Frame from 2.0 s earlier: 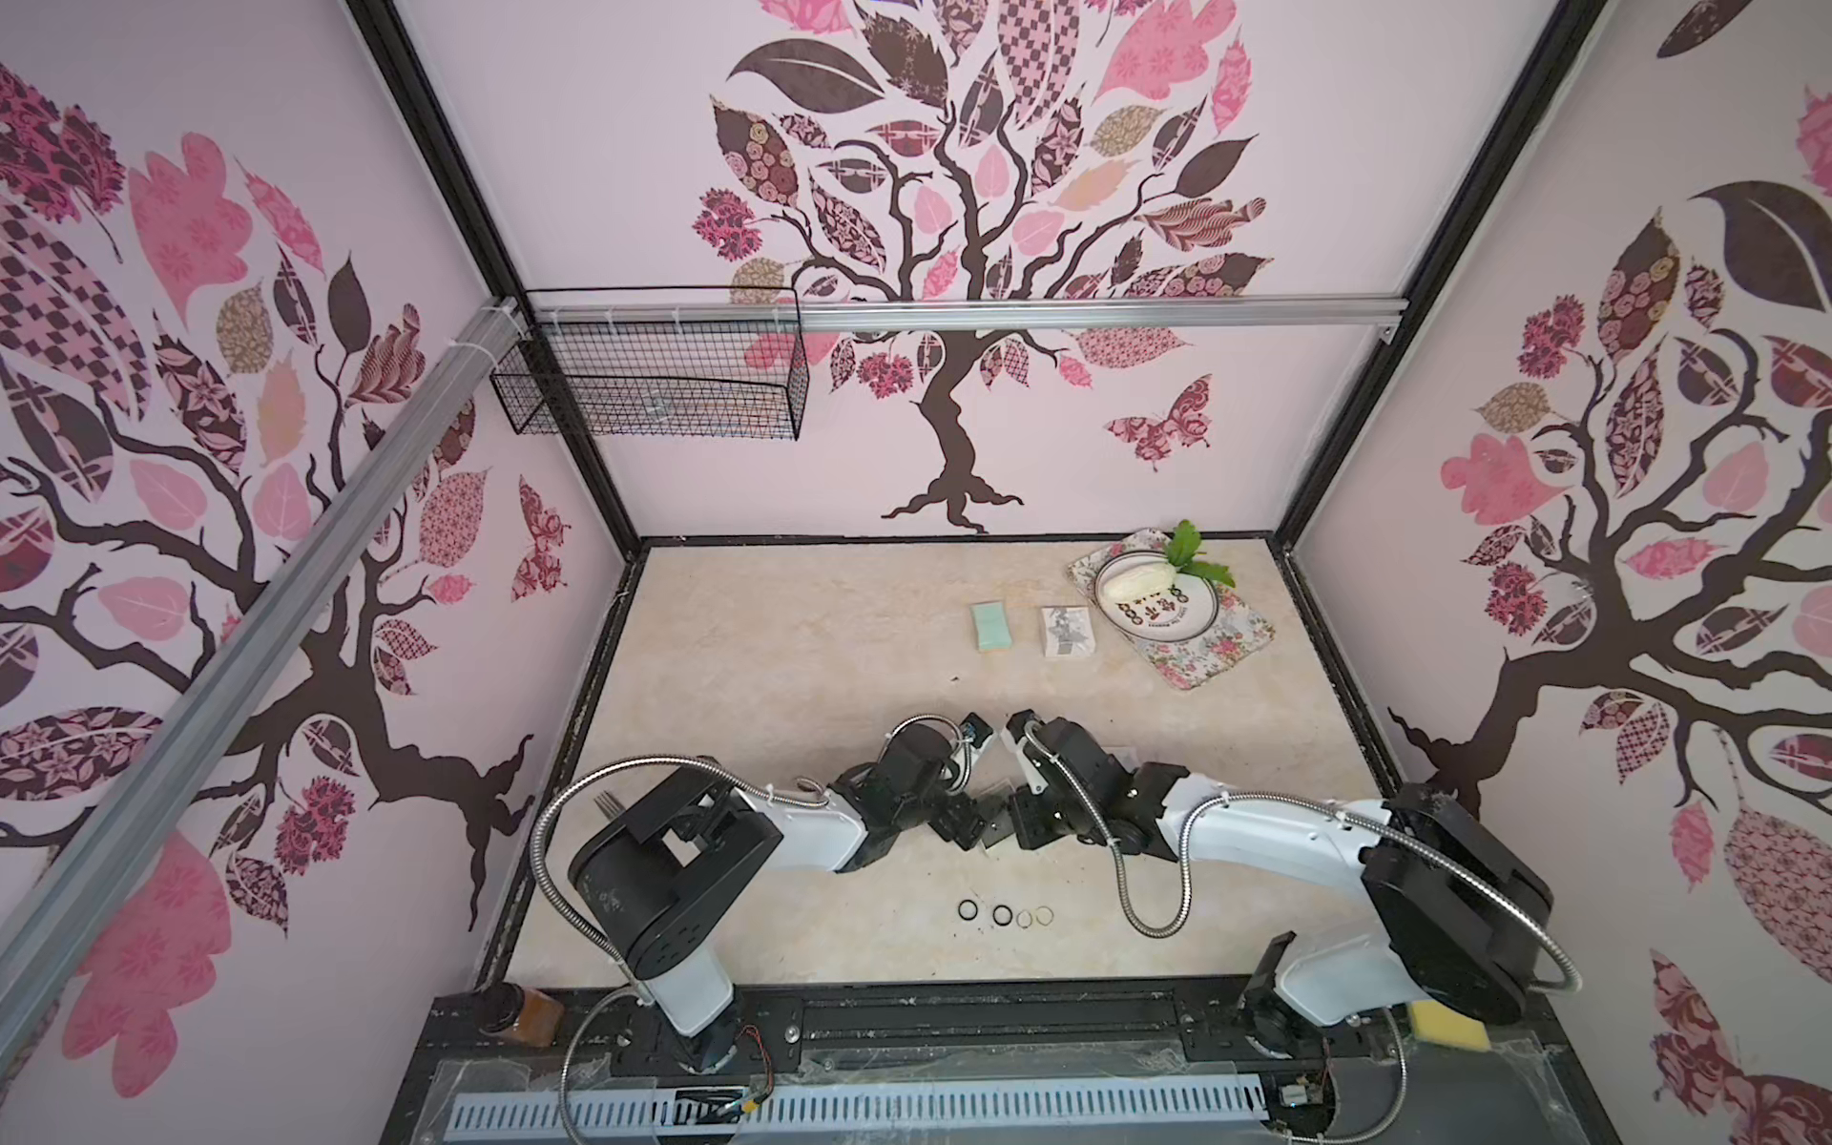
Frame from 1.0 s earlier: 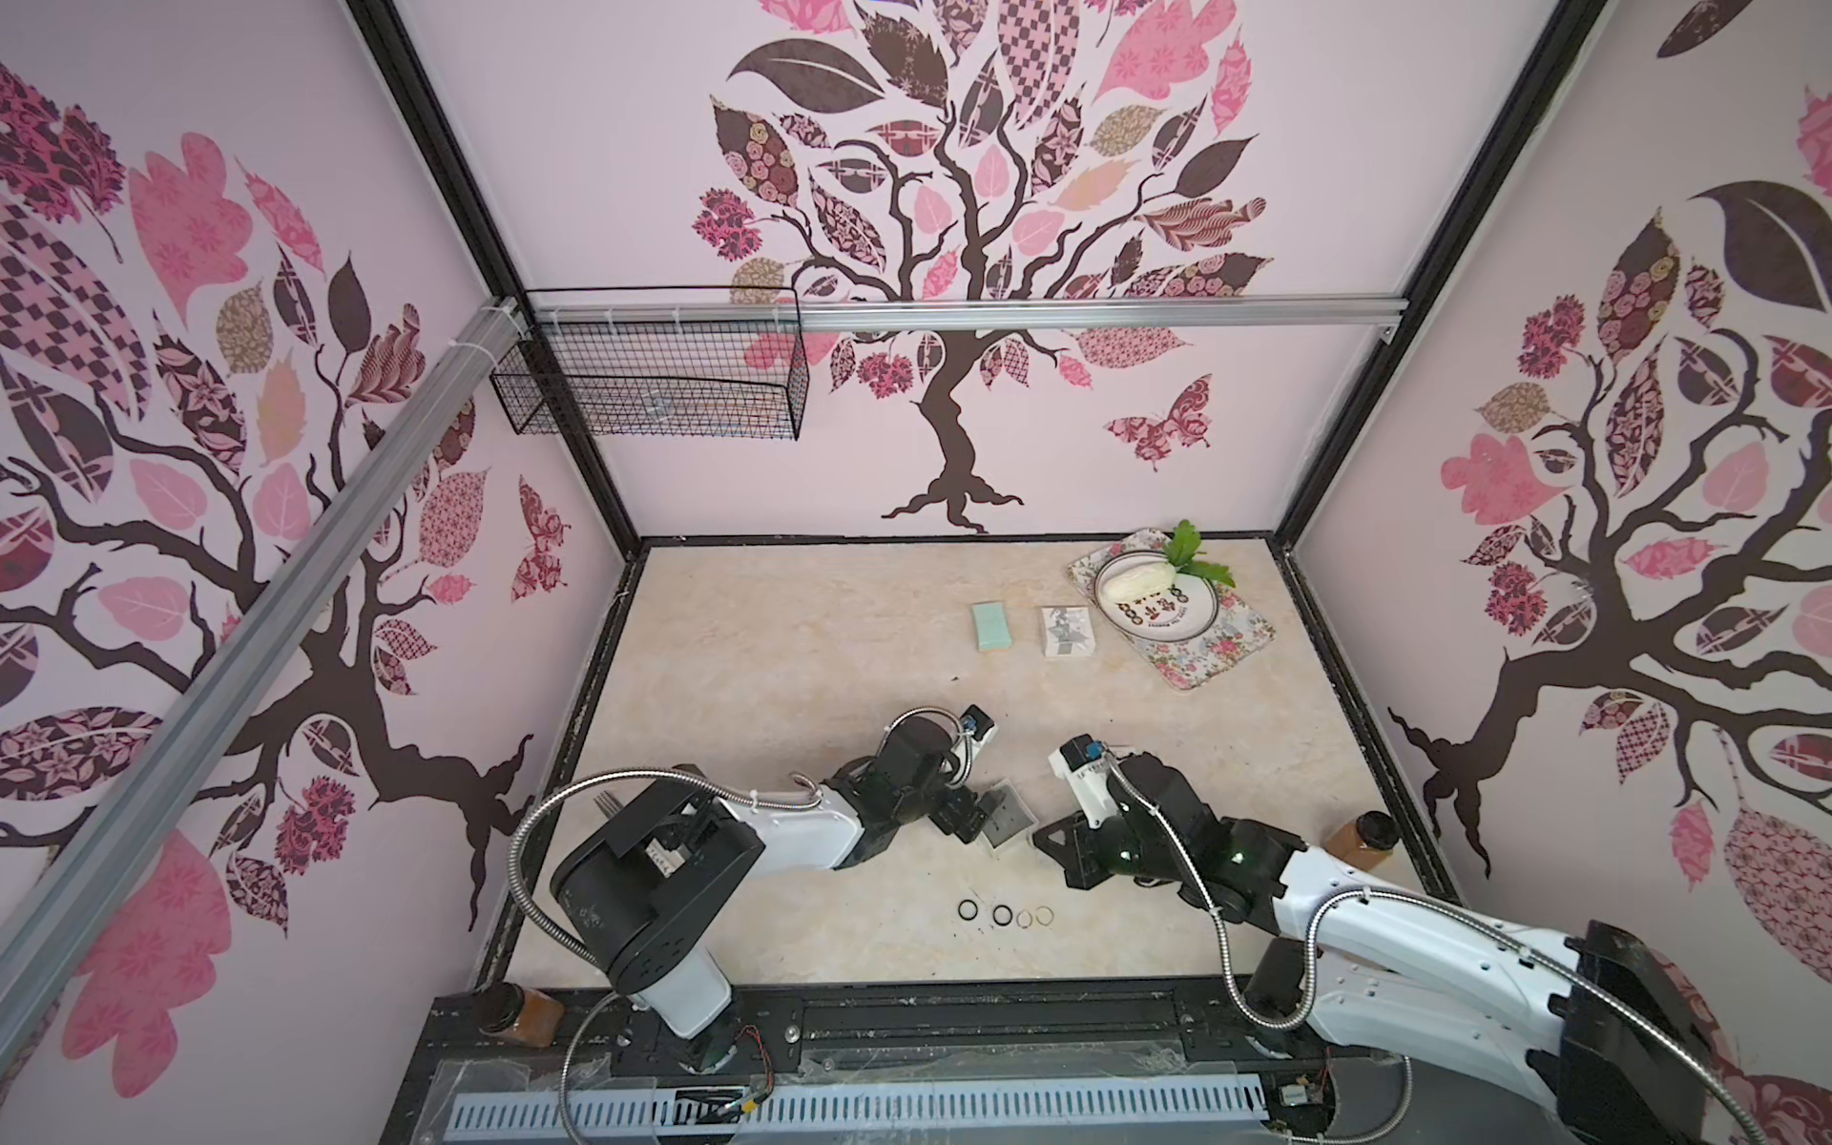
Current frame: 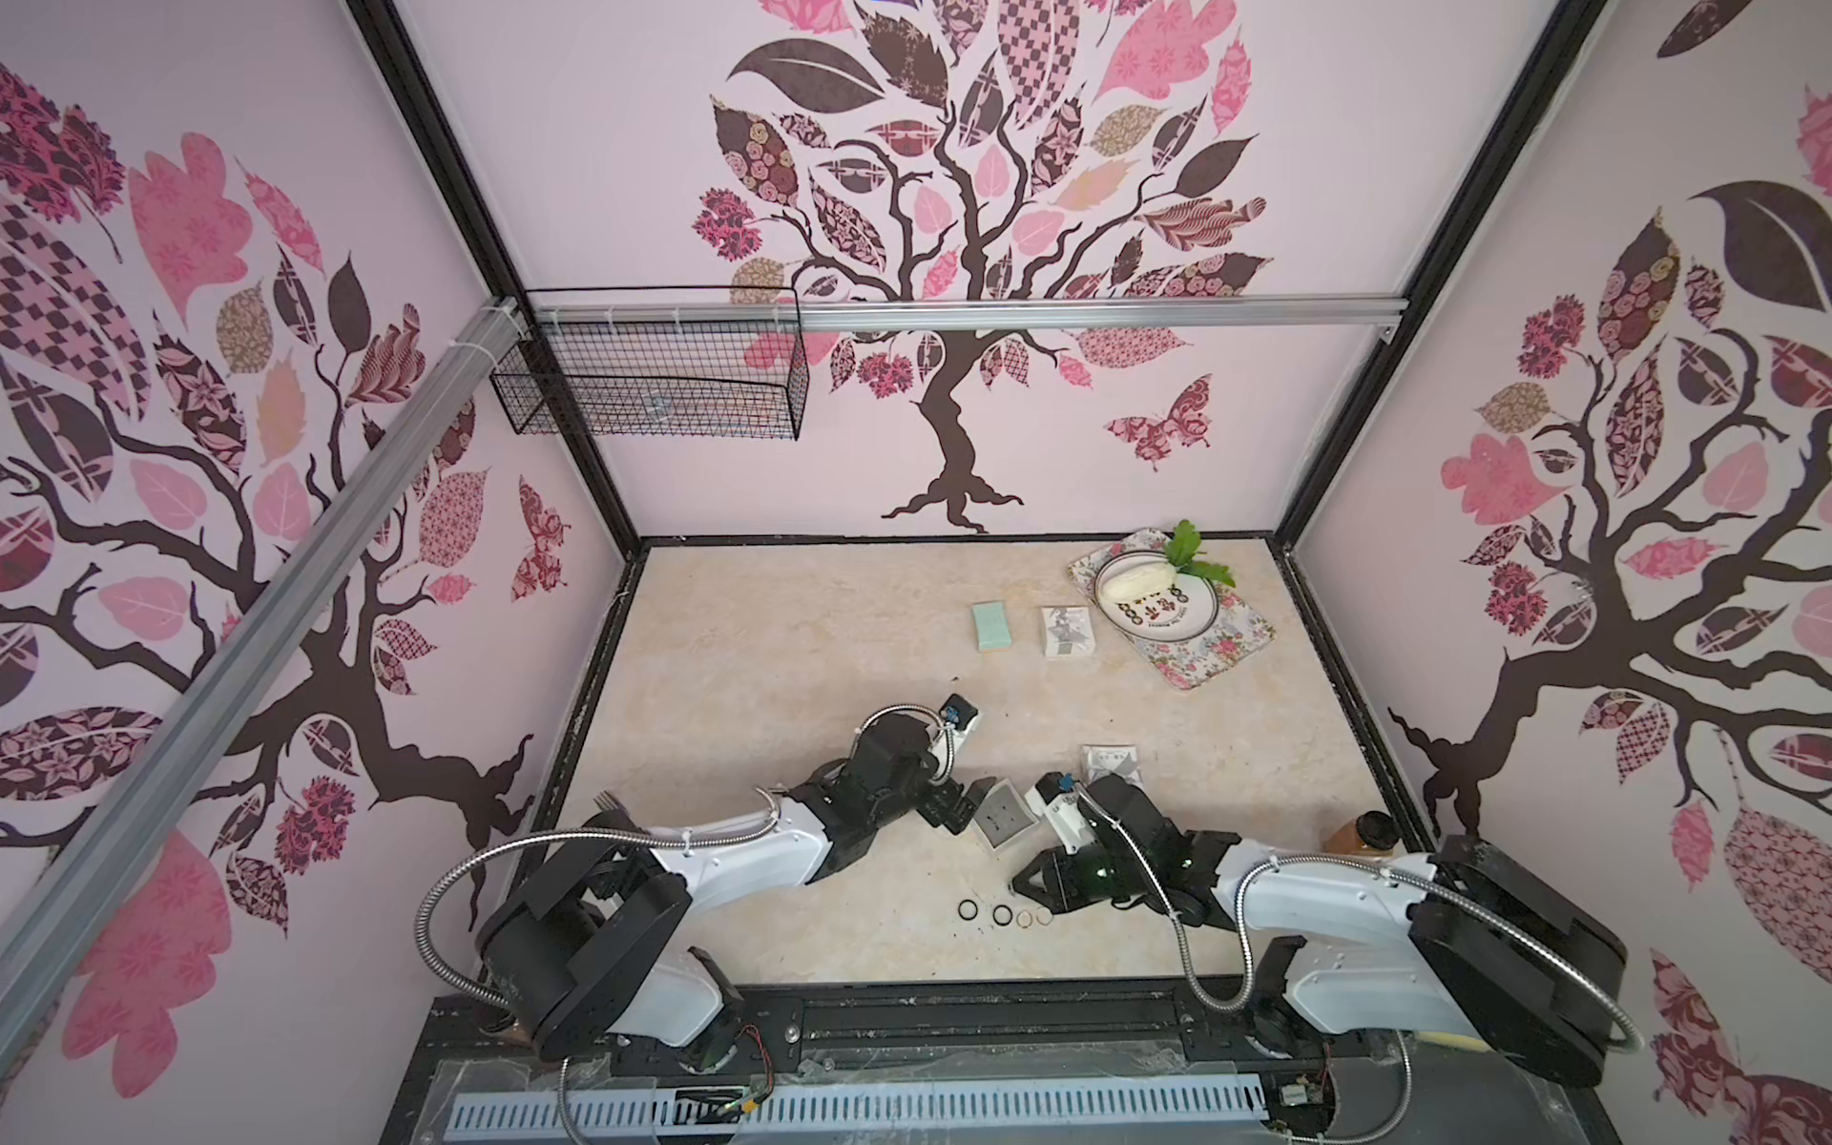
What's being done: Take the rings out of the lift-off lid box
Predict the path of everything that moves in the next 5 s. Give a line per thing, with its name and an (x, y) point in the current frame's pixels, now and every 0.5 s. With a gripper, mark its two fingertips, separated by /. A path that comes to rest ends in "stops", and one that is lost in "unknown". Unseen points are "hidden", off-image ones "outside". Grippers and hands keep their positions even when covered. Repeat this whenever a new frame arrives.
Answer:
right gripper: (1013, 882)/(1016, 890) (1008, 855)/(1013, 866) (1001, 814)/(1007, 826) (1001, 807)/(1006, 819) (990, 807)/(996, 822) (986, 809)/(992, 824) (985, 810)/(990, 824) (986, 810)/(992, 824) (991, 811)/(997, 824) (995, 813)/(1001, 824) (1007, 826)/(1012, 834)

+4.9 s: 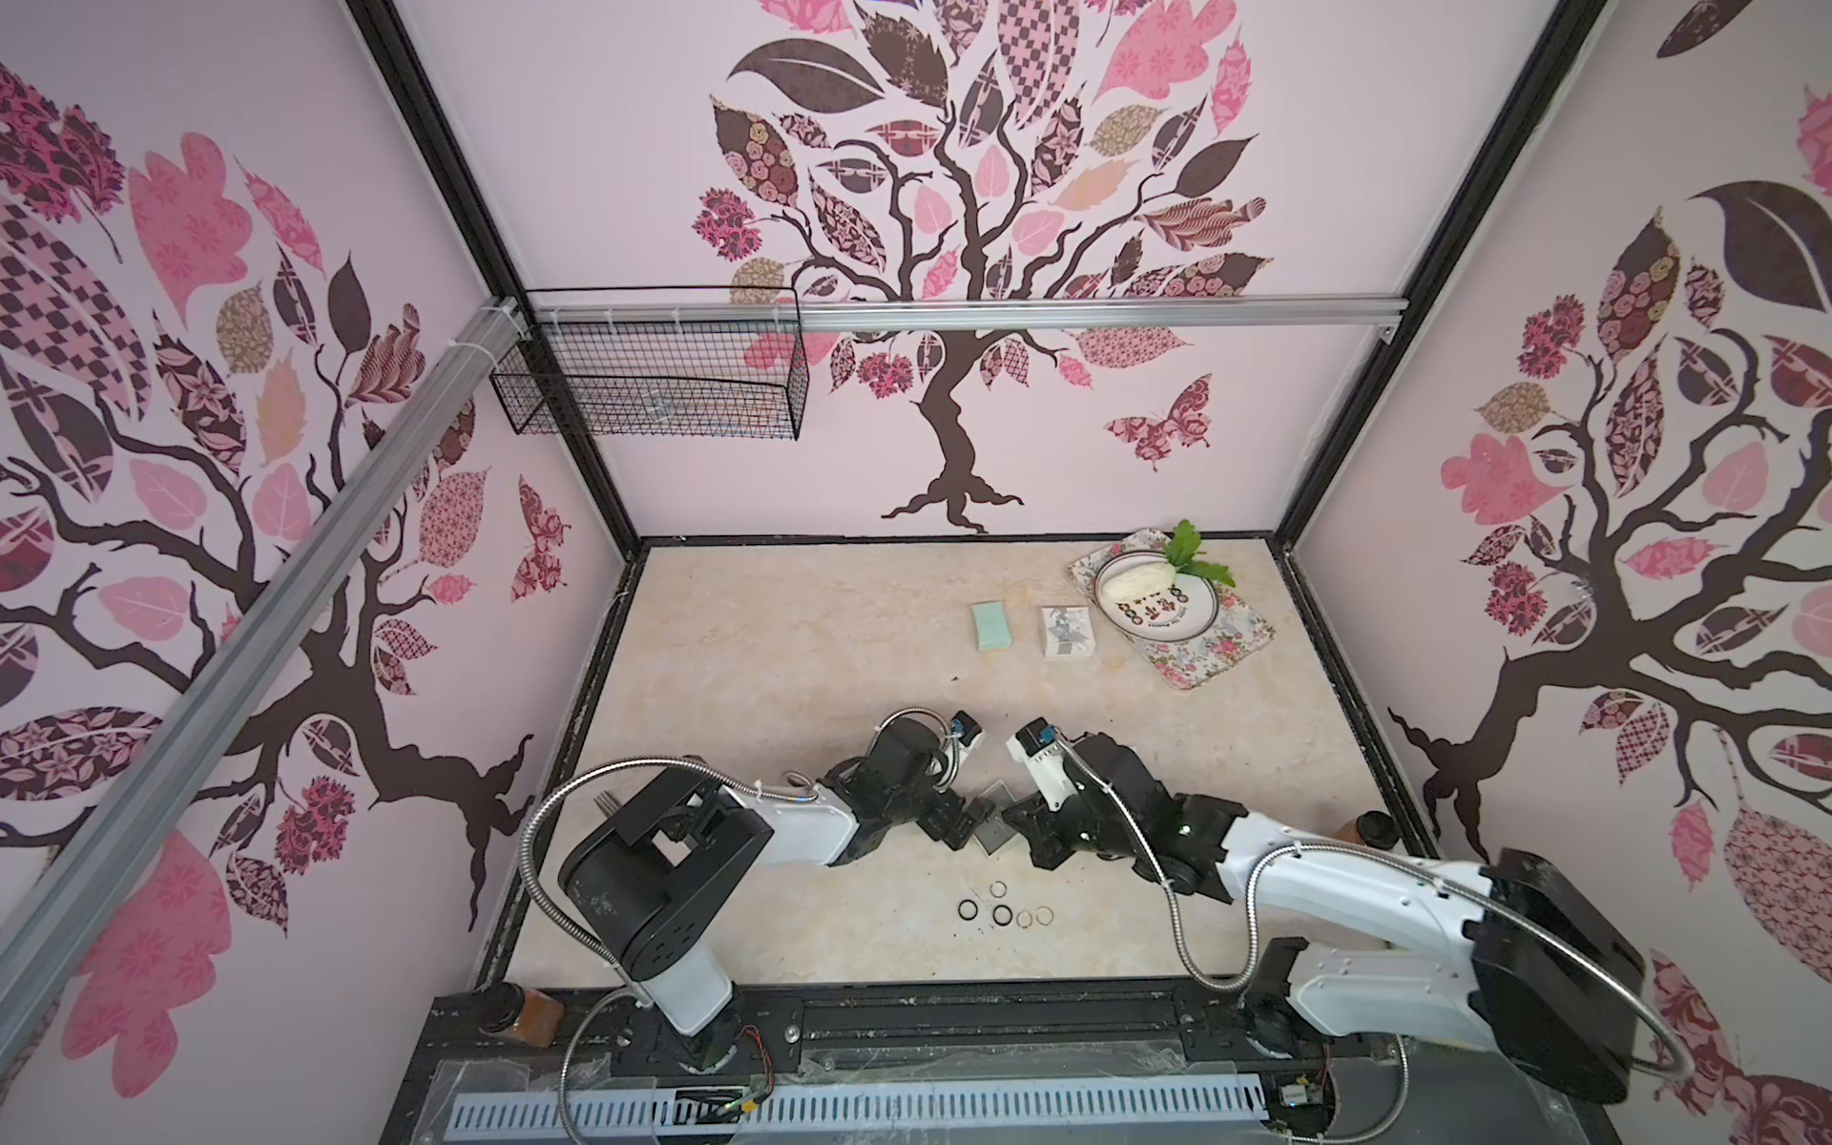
white box base with grey insert: (993, 824) (993, 822) (993, 822) (993, 822) (991, 824) (991, 822) (998, 795) (1005, 760) (1006, 753) stops
left gripper: (993, 799)/(959, 844) (990, 773)/(950, 824) (959, 799)/(925, 853) (959, 799)/(925, 853) (949, 791)/(913, 853) stops
right gripper: (1002, 813)/(1008, 822) (1028, 879)/(1030, 885) (1019, 879)/(1022, 887) (1016, 876)/(1022, 887) (995, 809)/(1022, 847) (1003, 792)/(1030, 836) (1012, 772)/(1029, 819) (1031, 744)/(1042, 793) (1052, 743)/(1060, 793) (1072, 742)/(1078, 793) (1071, 738)/(1077, 790)

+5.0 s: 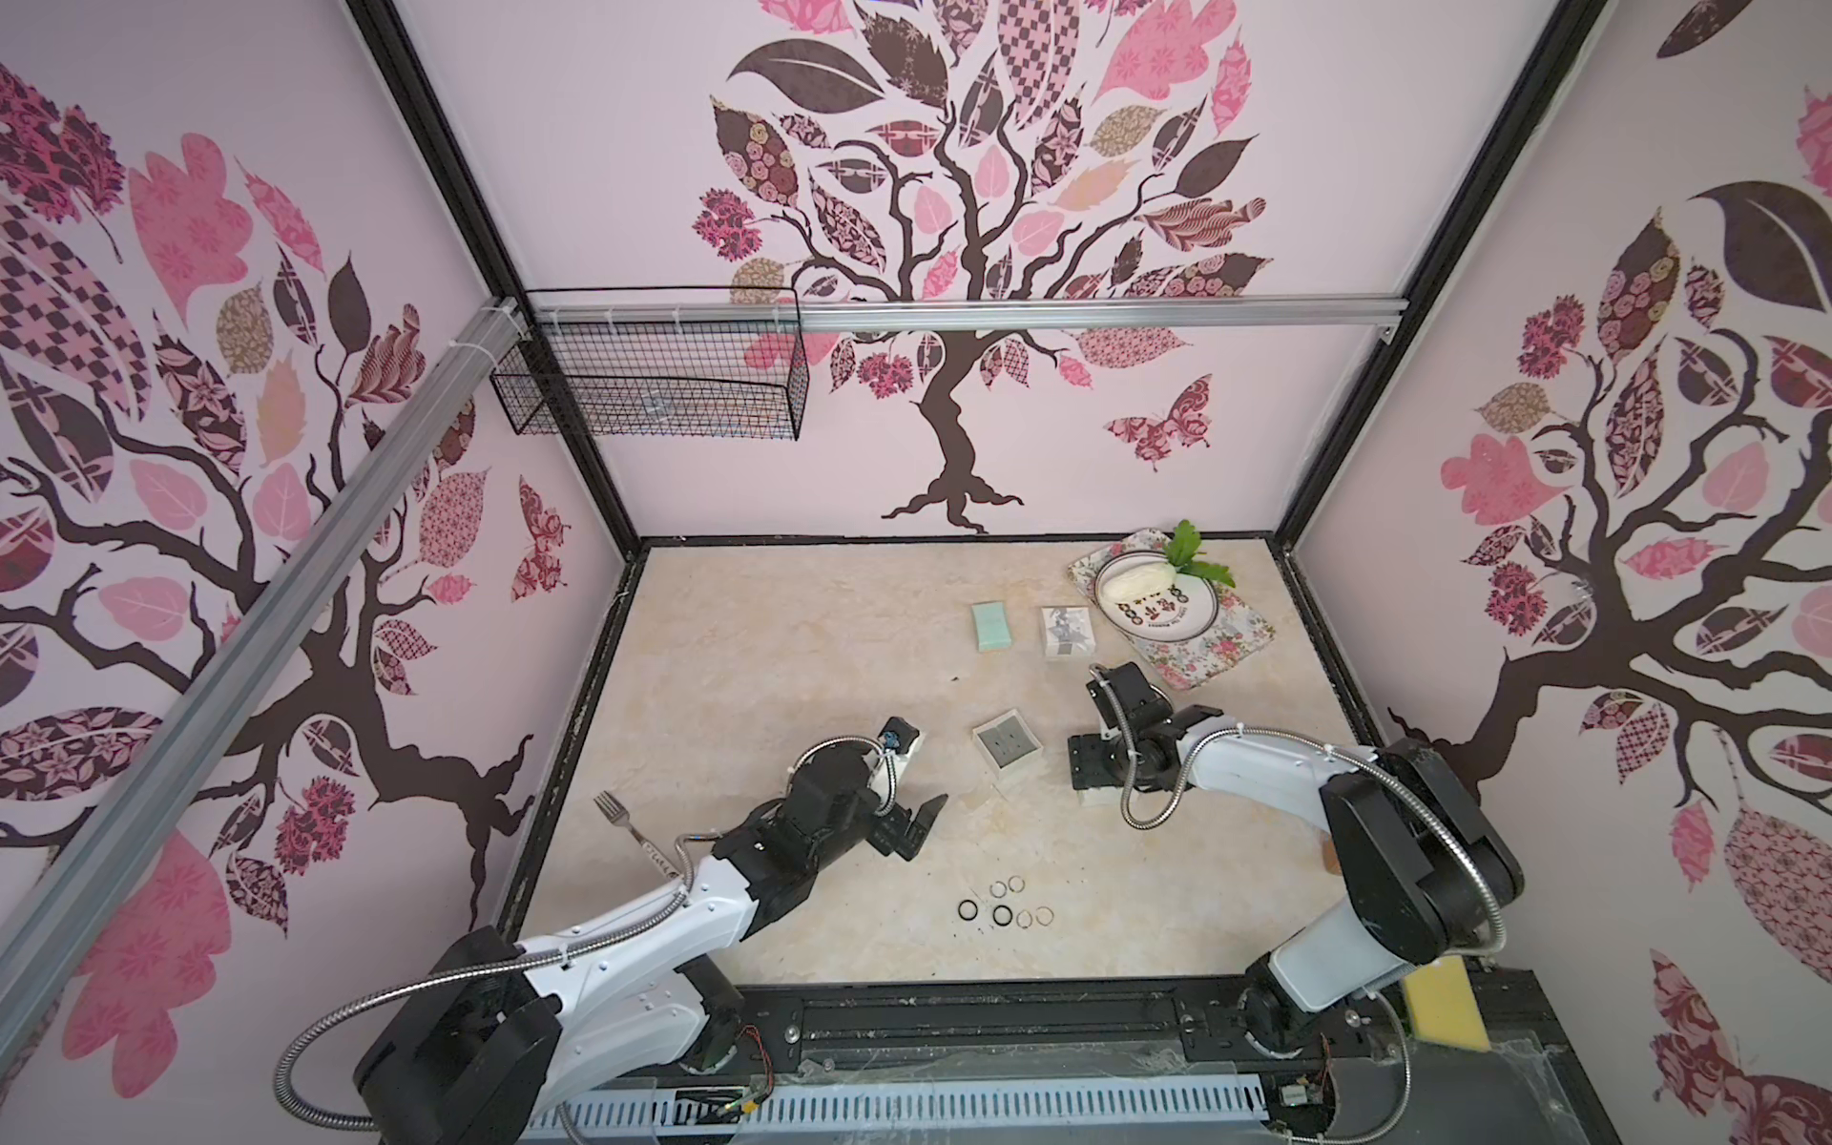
white box lid with grey bow: (1102, 767) (1093, 760) (1034, 731) (1018, 738) stops
left gripper: (945, 796)/(910, 859) (945, 796)/(910, 859) (945, 796)/(910, 859) (945, 796)/(910, 859) (945, 798)/(910, 861) (945, 799)/(910, 862) (945, 799)/(910, 862) (945, 799)/(910, 862) (945, 799)/(910, 862) (949, 788)/(924, 841) (961, 770)/(938, 816)
right gripper: (1071, 739)/(1076, 790) (1061, 733)/(1072, 781) (1000, 714)/(1023, 759) (984, 721)/(1006, 764) (975, 716)/(998, 759) (973, 716)/(996, 759) (978, 716)/(1000, 759) (982, 716)/(1001, 760) (990, 718)/(1010, 763) (1006, 721)/(1044, 752) (999, 717)/(1040, 746)

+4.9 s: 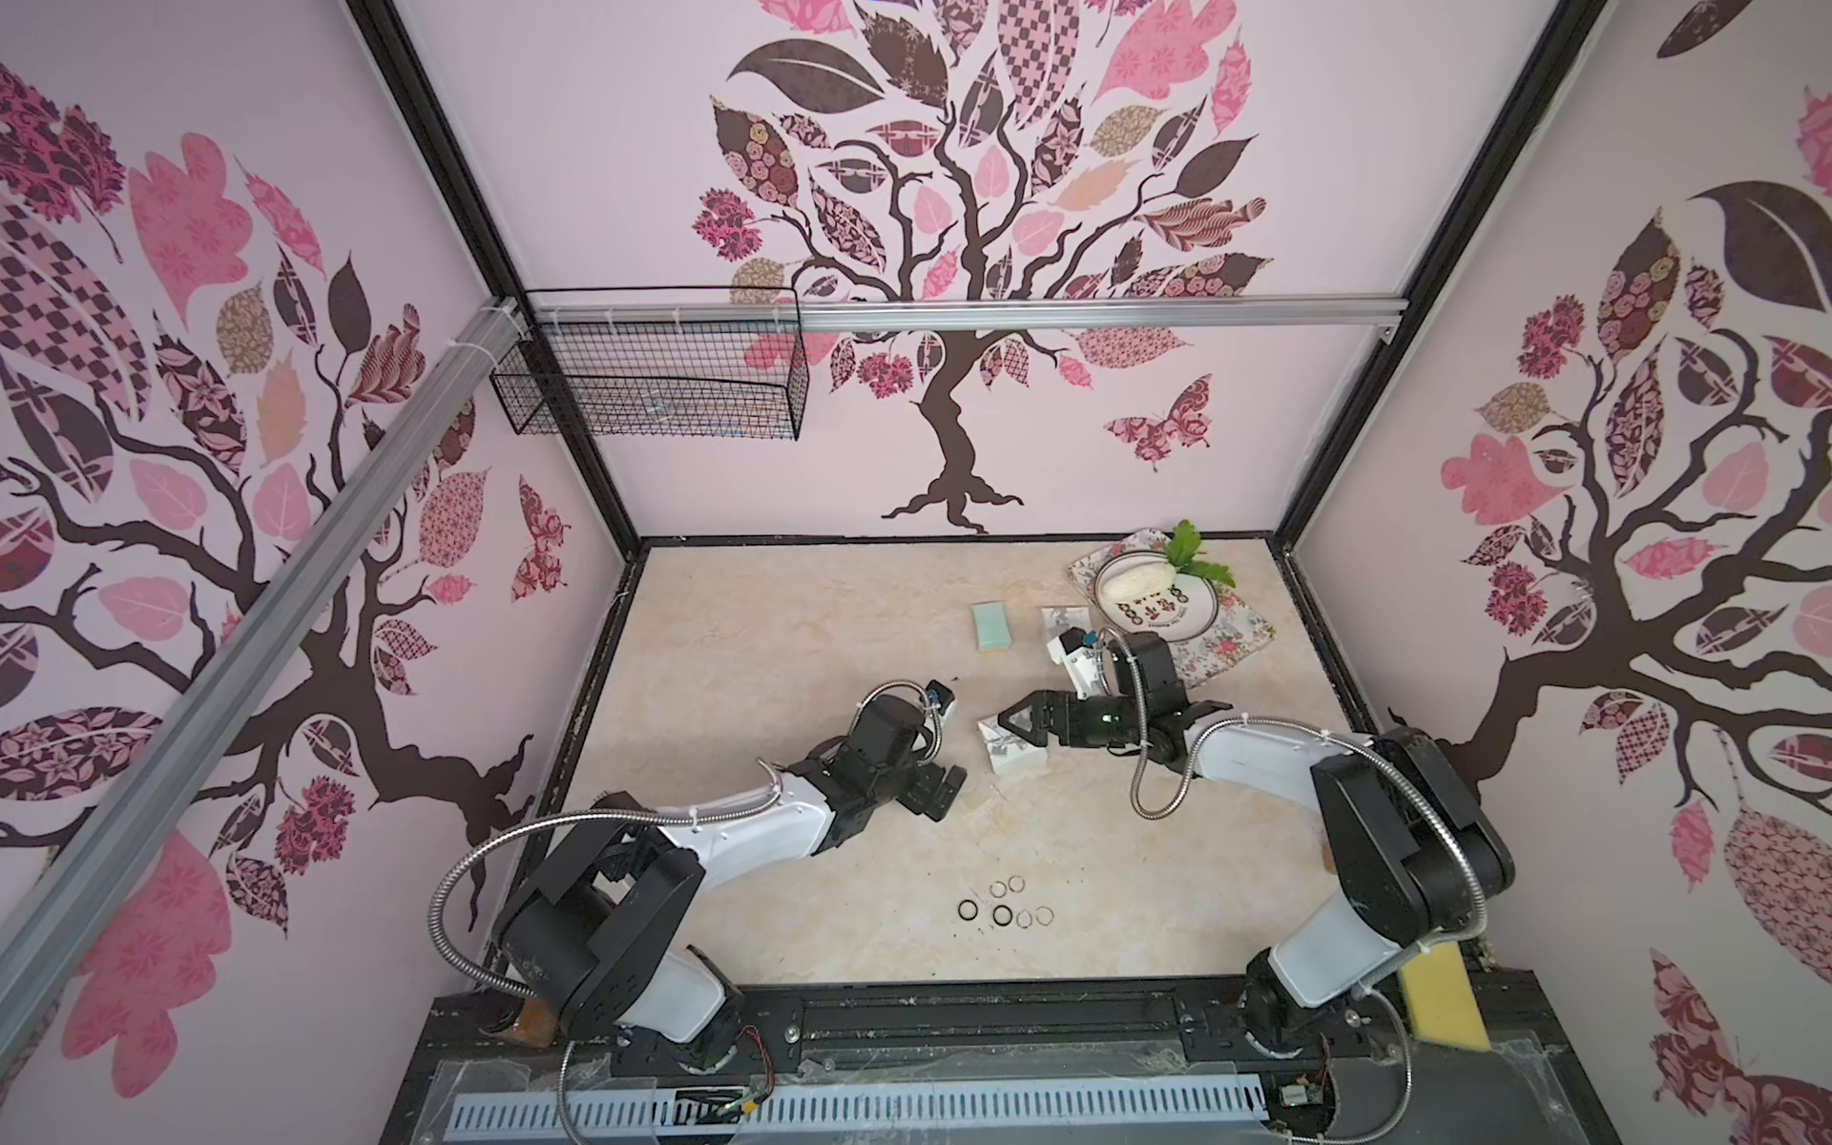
left gripper: (962, 773)/(939, 819) (955, 755)/(932, 801) (955, 741)/(932, 785) (966, 732)/(944, 774) (976, 727)/(950, 767) (976, 727)/(950, 767) (981, 727)/(955, 770) (990, 730)/(962, 773) (979, 716)/(950, 761) (970, 730)/(942, 776) (970, 730)/(942, 776)

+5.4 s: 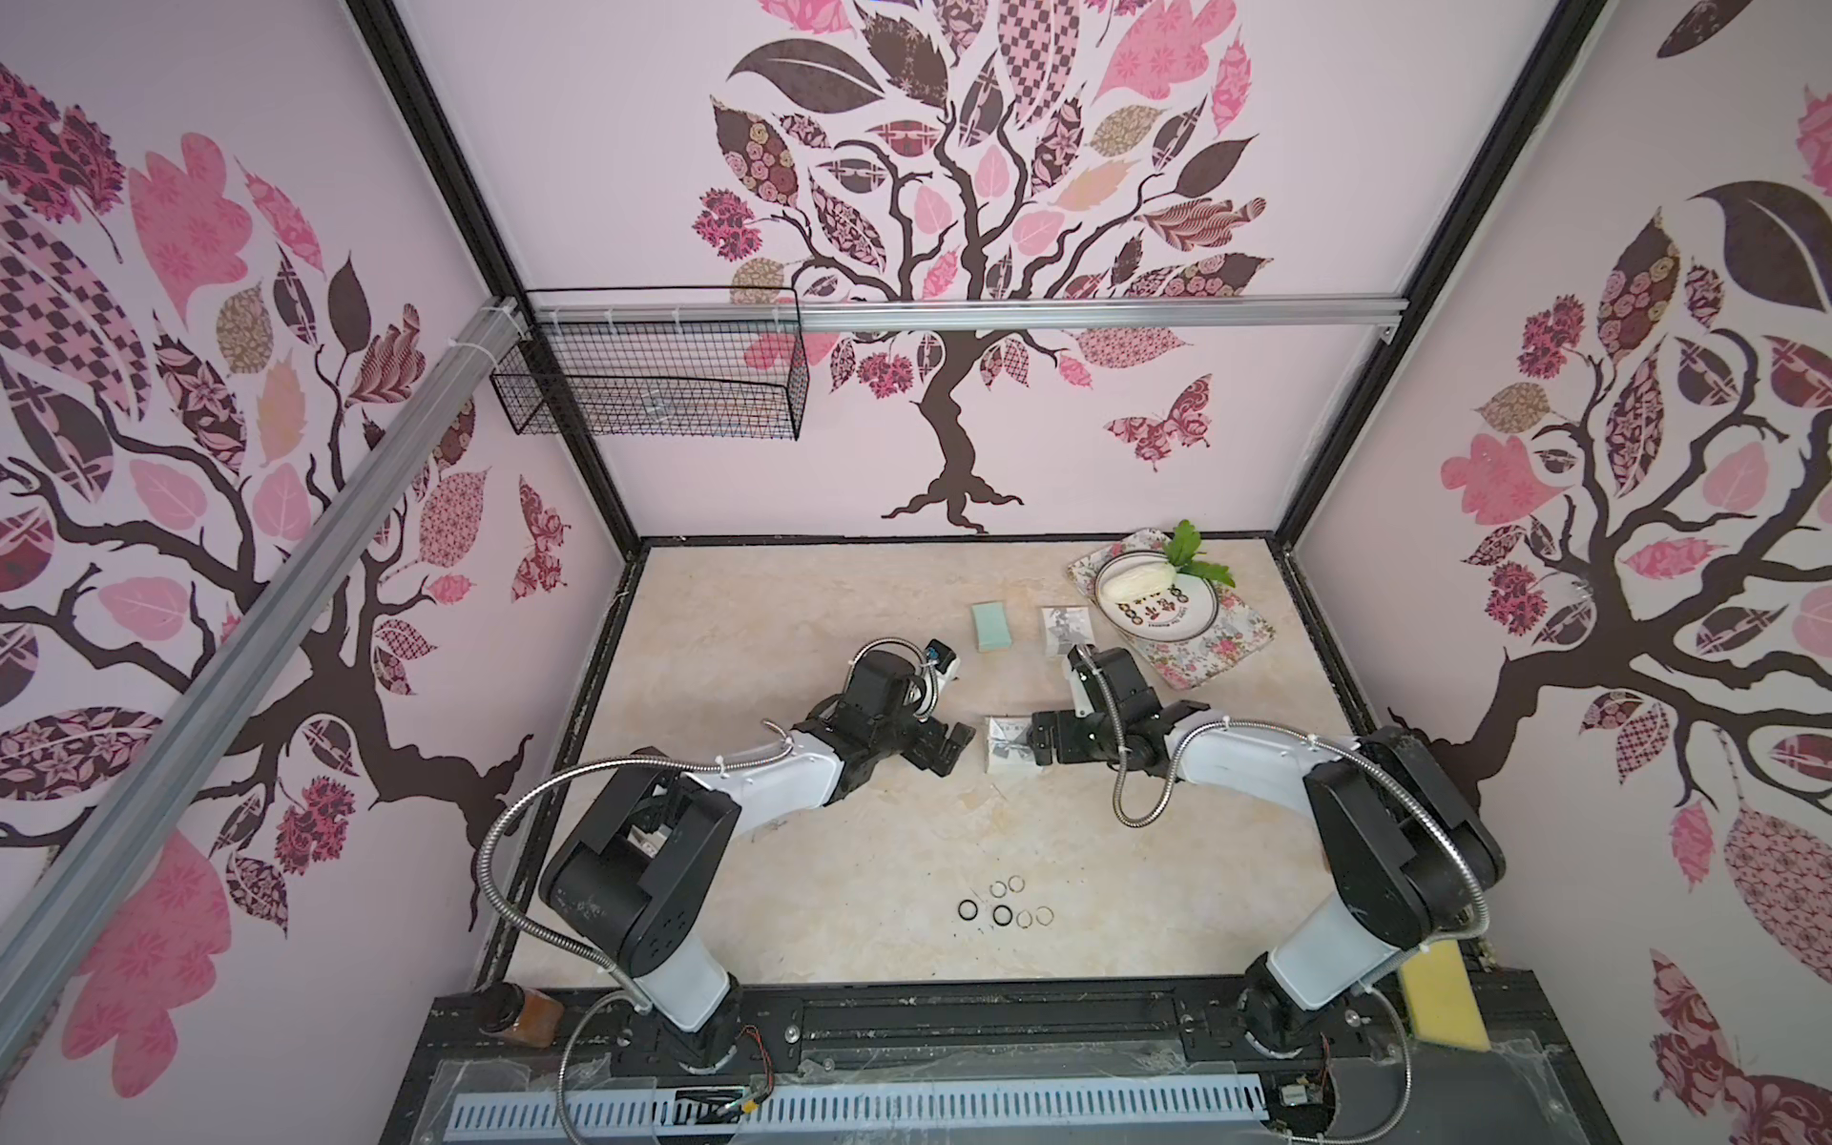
white box base with grey insert: (1013, 747) (1013, 750) (1009, 755) (1011, 761) (1009, 757) (986, 718) (963, 680) (945, 650) hidden (922, 647) (922, 647)
white box lid with grey bow: (1013, 744) (1011, 744) (1008, 749) (1011, 756) (1009, 751) (986, 713) (963, 675) (945, 644) hidden (922, 641) (922, 641)
left gripper: (970, 730)/(942, 776) (990, 759)/(962, 801) (957, 756)/(928, 809) (937, 775)/(908, 829) (933, 784)/(901, 841) (930, 782)/(898, 840) (927, 780)/(895, 839) (925, 779)/(893, 839) (905, 751)/(880, 819) (859, 719)/(849, 791) (760, 696)/(776, 759)
right gripper: (1030, 718)/(1039, 764) (1025, 718)/(1033, 764) (1006, 718)/(1026, 764) (990, 736)/(1015, 781) (980, 742)/(1005, 785) (958, 700)/(978, 744) (936, 658)/(952, 703) (910, 620)/(922, 666) (937, 624)/(953, 668) (1009, 650)/(1024, 695) (1154, 714)/(1147, 768)

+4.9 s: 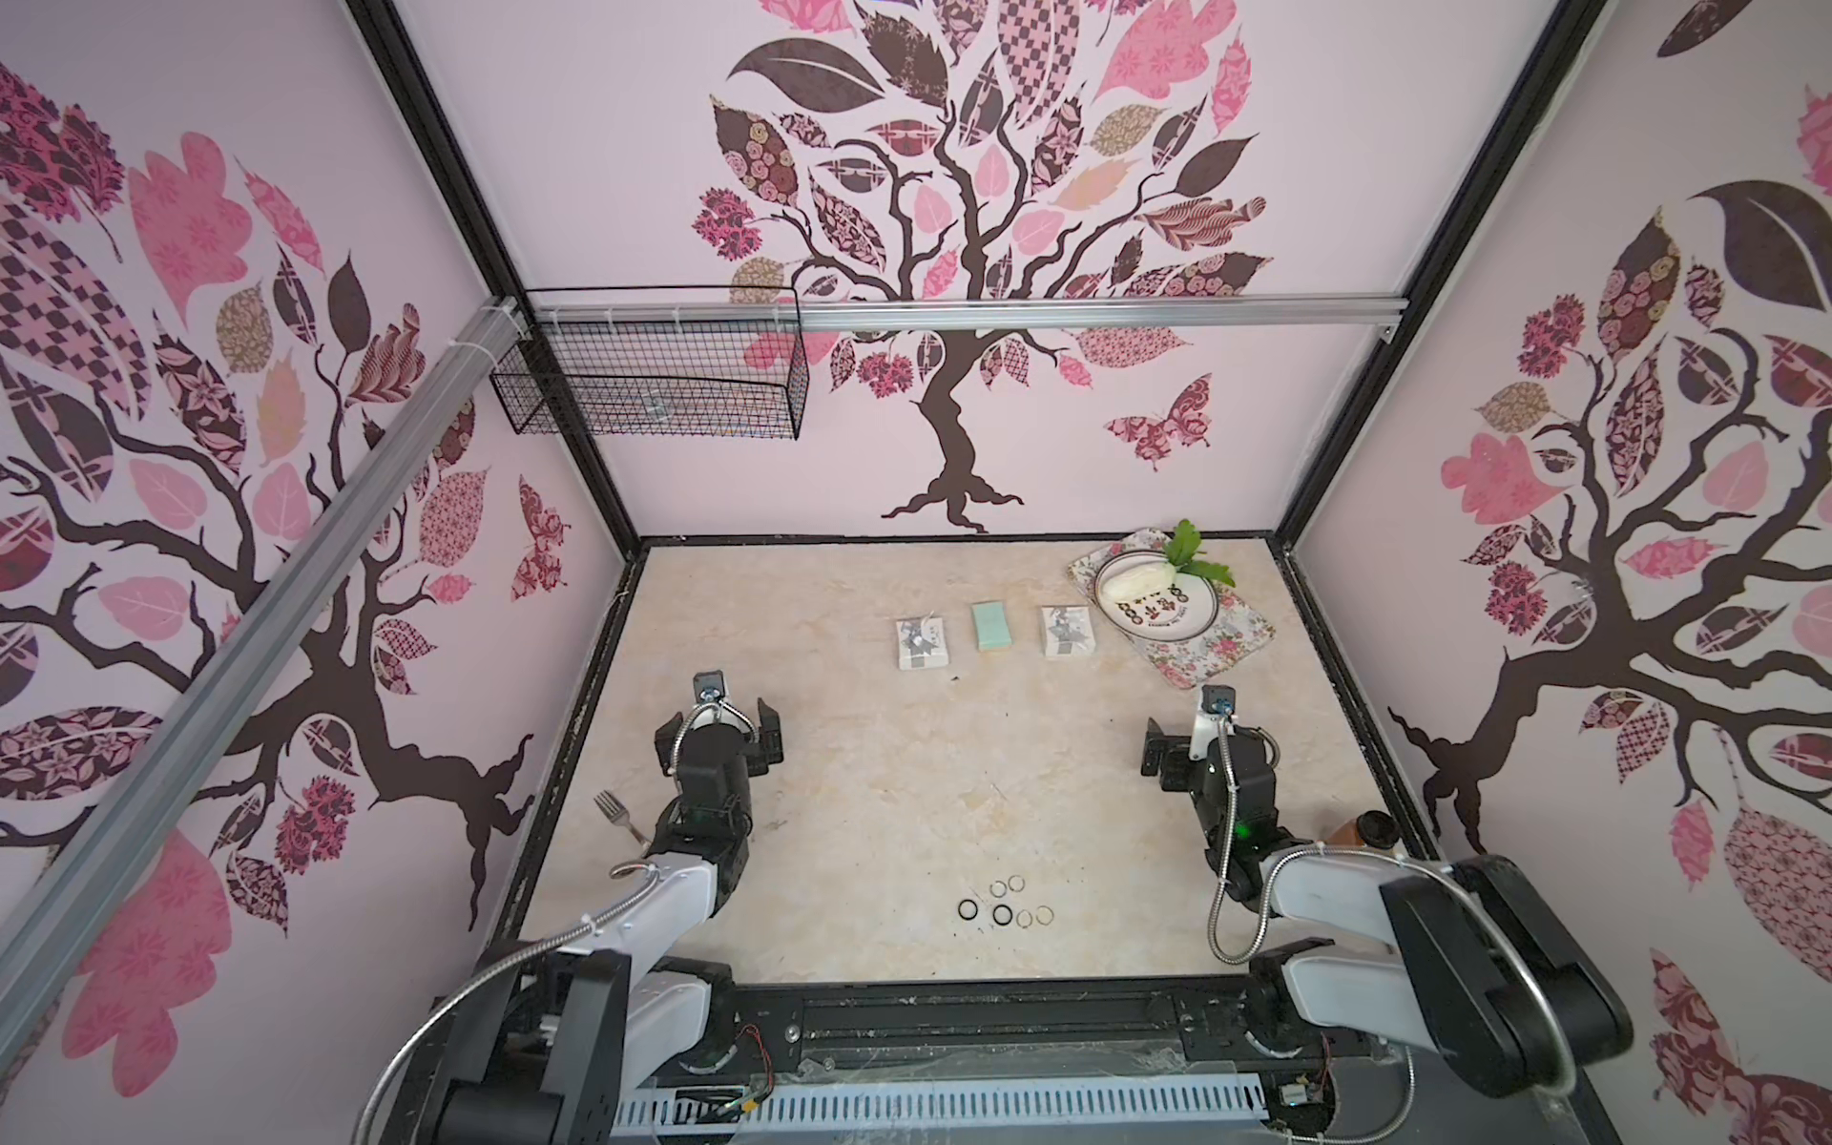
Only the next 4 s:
right gripper: (1151, 718)/(1145, 773) (1169, 695)/(1157, 746) (1179, 681)/(1165, 730) stops

